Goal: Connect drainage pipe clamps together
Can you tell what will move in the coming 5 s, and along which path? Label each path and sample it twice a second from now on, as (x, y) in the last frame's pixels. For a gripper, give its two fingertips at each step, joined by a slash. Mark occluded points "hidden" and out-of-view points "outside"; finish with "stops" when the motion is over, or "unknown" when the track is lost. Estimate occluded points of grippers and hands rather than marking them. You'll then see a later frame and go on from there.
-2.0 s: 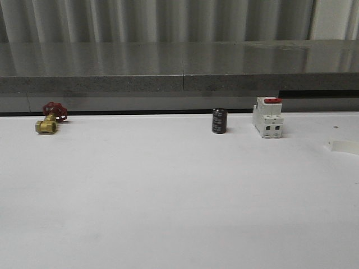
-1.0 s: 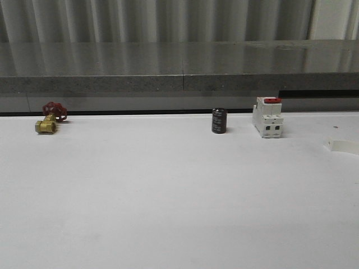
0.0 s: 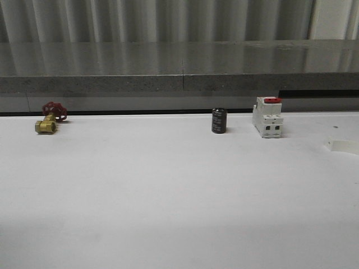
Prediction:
white half-ring pipe clamp: hidden hidden hidden hidden (15, 128) (66, 142) (114, 162) (121, 170) (121, 178) stops
robot's left gripper: outside outside outside outside outside (52, 143)/(62, 143) (90, 172)/(100, 172) (90, 175)/(106, 174) (85, 168)/(121, 166) (11, 89)/(51, 90) outside

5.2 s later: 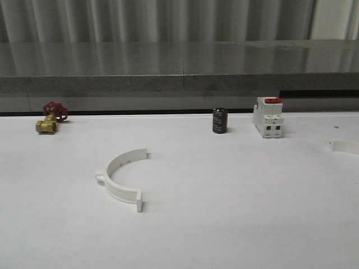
white half-ring pipe clamp: (358, 161) (358, 161) (358, 161) (358, 161) (358, 161) (358, 161) (358, 161) (348, 152) (318, 141) (241, 141) (217, 153)
robot's right gripper: outside outside outside outside outside outside outside outside (333, 151)/(349, 151) (252, 144)/(266, 144) (203, 167)/(216, 167)

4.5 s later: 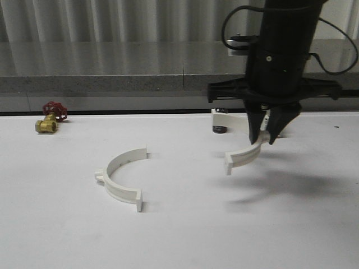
white half-ring pipe clamp: (241, 141) (217, 153) (193, 164) (168, 176) (166, 178) stops
robot's right gripper: (252, 144)/(266, 144) (203, 167)/(216, 167) (189, 176)/(202, 176) (184, 175)/(197, 175) (181, 179)/(194, 179) (167, 178)/(204, 180) (179, 102)/(218, 104) (338, 36)/outside outside outside outside

